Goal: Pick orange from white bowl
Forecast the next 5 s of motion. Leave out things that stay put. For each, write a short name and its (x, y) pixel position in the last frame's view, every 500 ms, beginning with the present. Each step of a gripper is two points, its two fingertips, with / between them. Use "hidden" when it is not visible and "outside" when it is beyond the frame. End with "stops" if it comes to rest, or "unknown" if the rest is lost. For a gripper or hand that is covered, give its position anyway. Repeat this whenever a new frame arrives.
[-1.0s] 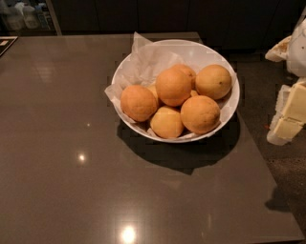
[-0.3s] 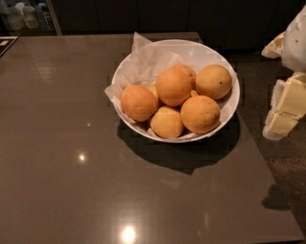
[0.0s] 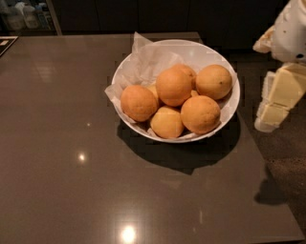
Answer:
robot gripper with cream fingers: (263, 128)/(255, 48) (252, 120)/(242, 43) (234, 114)/(224, 39) (209, 108)/(201, 36) (189, 103)/(182, 38) (182, 99)/(179, 43) (178, 96)/(178, 48) (177, 94)/(178, 51) (179, 91)/(180, 54) (177, 94)/(179, 60) (177, 99)/(179, 66)

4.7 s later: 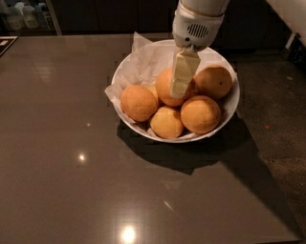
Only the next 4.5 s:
orange: (174, 87) (174, 87) (173, 87) (172, 86) (171, 82) (169, 78) (167, 77) (180, 82) (183, 83) (183, 83)
robot gripper with cream fingers: (177, 96)/(178, 61) (177, 101)/(179, 68) (176, 102)/(179, 72) (175, 102)/(179, 73) (176, 99)/(179, 69) (175, 96)/(178, 65) (173, 94)/(176, 63) (185, 104)/(187, 67) (189, 107)/(190, 67) (188, 108)/(190, 67)

